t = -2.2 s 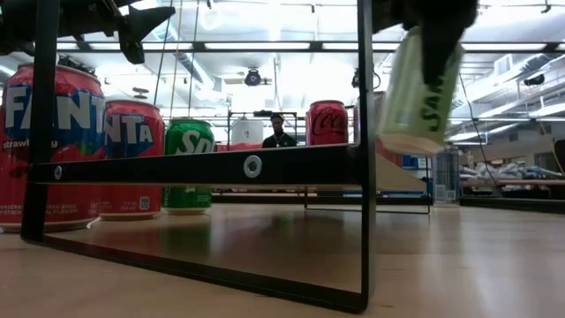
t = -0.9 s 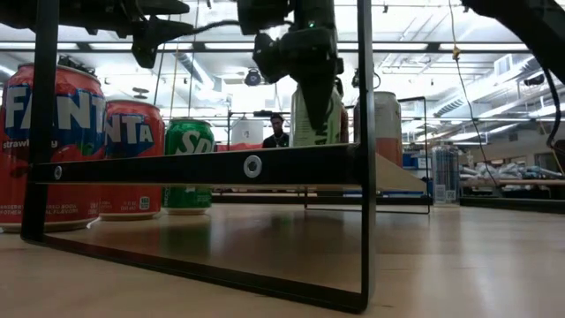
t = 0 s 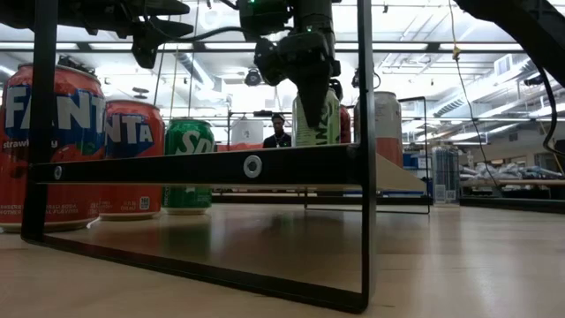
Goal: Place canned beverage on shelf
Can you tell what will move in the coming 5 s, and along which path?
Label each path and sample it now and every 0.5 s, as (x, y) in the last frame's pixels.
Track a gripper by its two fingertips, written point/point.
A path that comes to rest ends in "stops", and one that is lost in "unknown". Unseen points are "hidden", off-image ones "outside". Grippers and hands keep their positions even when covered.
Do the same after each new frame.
robot's left gripper: (193, 28)/(189, 9) (193, 28)/(189, 9) (193, 31)/(189, 12) (198, 34)/(191, 18) (218, 57)/(214, 49) (208, 95)/(197, 84) (206, 109)/(196, 96) (214, 96)/(197, 87) (218, 116)/(195, 107) (205, 129)/(178, 123) (207, 141)/(180, 137)
robot's right gripper: (315, 124)/(325, 135) (305, 98)/(316, 110) (307, 48)/(313, 66) (335, 17)/(334, 29) (394, 29)/(388, 45) (397, 55)/(394, 70) (390, 73)/(387, 85) (391, 82)/(389, 92) (402, 94)/(397, 102) (434, 79)/(421, 97) (455, 105)/(441, 120)

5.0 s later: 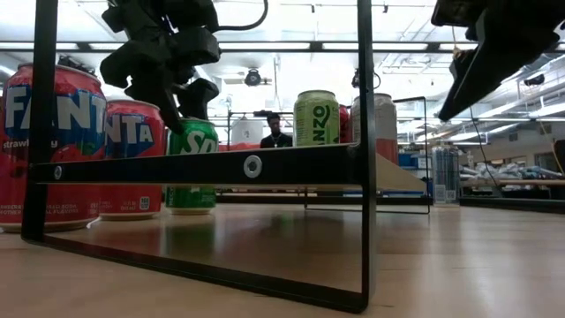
green Sprite can: (192, 166) (192, 166) (192, 166) (192, 165) (192, 165) (205, 148) (218, 137) (234, 114) (254, 95) (267, 110) (274, 120)
robot's left gripper: (207, 141)/(180, 137) (205, 142)/(178, 138) (206, 142)/(179, 137) (208, 141)/(178, 133) (208, 138)/(181, 133) (222, 118)/(197, 112) (234, 106)/(210, 100) (241, 92)/(218, 87) (259, 63)/(237, 53) (285, 80)/(260, 74) (288, 87)/(266, 85)
robot's right gripper: (455, 105)/(441, 120) (448, 100)/(437, 117) (425, 90)/(417, 104) (417, 79)/(409, 96) (417, 79)/(409, 96) (418, 79)/(410, 97) (434, 88)/(420, 105) (430, 65)/(418, 88) (430, 64)/(418, 87) (427, 61)/(415, 84) (427, 58)/(414, 82)

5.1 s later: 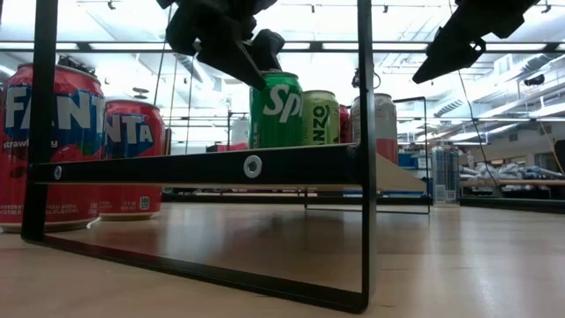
robot's left gripper: (288, 87)/(266, 84) (289, 87)/(266, 83) (290, 87)/(264, 83) (284, 82)/(256, 85) (239, 60)/(213, 46) (168, 91)/(139, 73) (153, 107)/(86, 103) (160, 101)/(94, 112) (173, 108)/(112, 122) (172, 127)/(108, 138) (167, 153)/(100, 157)
robot's right gripper: (427, 58)/(414, 82) (426, 57)/(413, 81) (426, 56)/(413, 81) (425, 55)/(413, 81) (423, 51)/(411, 78) (422, 50)/(410, 75) (429, 42)/(413, 70) (426, 40)/(411, 68) stops

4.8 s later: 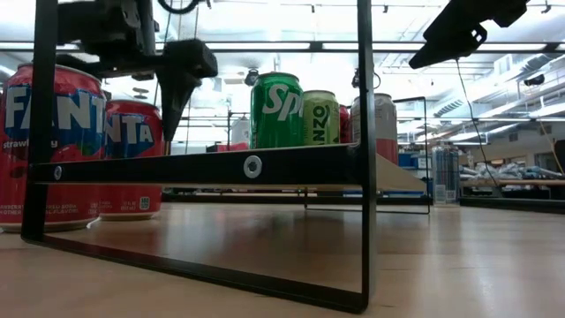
red strawberry Fanta can: (132, 160) (132, 160) (130, 160) (136, 155) (143, 149) (177, 113) (188, 67) (230, 51) (280, 42) (322, 36) (333, 42)
robot's left gripper: (170, 143)/(105, 149) (167, 161)/(99, 164) (164, 168)/(99, 171) (161, 167)/(105, 171) (176, 159)/(122, 165) (209, 115)/(156, 126) (226, 68)/(169, 74) (241, 55)/(183, 54) (302, 46)/(259, 39) (334, 47)/(310, 29) (337, 59)/(316, 47)
robot's right gripper: (424, 41)/(410, 67) (424, 41)/(410, 67) (424, 41)/(410, 67) (424, 41)/(410, 67) (424, 41)/(410, 67) (424, 41)/(411, 67) (424, 39)/(410, 66) (420, 30)/(406, 60) (455, 30)/(433, 71) (518, 23)/(481, 71) (503, 59)/(478, 94)

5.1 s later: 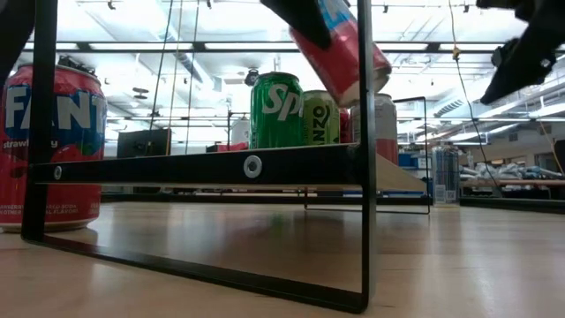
red strawberry Fanta can: (335, 43) (348, 58) (349, 82) (350, 93) (348, 93) (347, 105) (344, 107) stops
robot's left gripper: (346, 56)/(328, 44) (358, 64)/(343, 56) (357, 99)/(338, 96) (362, 100)/(335, 101) (357, 103)/(329, 100) (356, 119)/(328, 120) stops
robot's right gripper: (505, 70)/(482, 103) (521, 72)/(495, 105) (518, 84)/(489, 116) (519, 75)/(486, 111) (519, 72)/(485, 109) (478, 68)/(456, 98) (401, 98)/(402, 108) (346, 121)/(360, 129) (330, 124)/(350, 135) (328, 127)/(348, 137) (330, 131)/(347, 139)

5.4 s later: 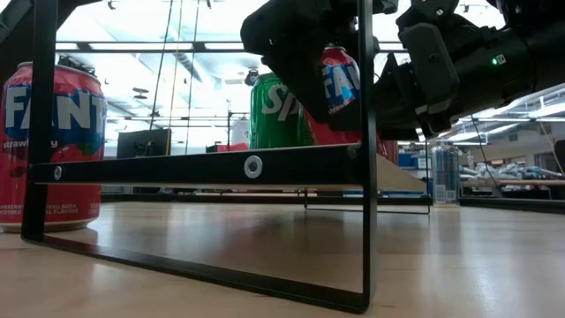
red strawberry Fanta can: (341, 108) (340, 108) (343, 108) (360, 108) (357, 110) (349, 118) (343, 124) stops
robot's left gripper: (359, 117)/(325, 122) (354, 89)/(321, 89) (339, 38)/(311, 31) (333, 4)/outside outside outside outside outside outside outside outside
robot's right gripper: (330, 131)/(346, 140) (330, 131)/(346, 140) (333, 129)/(350, 136) (353, 123)/(366, 134) (345, 120)/(359, 129) (333, 124)/(350, 133) (332, 137)/(348, 145) (334, 144)/(351, 154) (344, 148)/(358, 156) (366, 114)/(377, 126) (404, 66)/(402, 94)

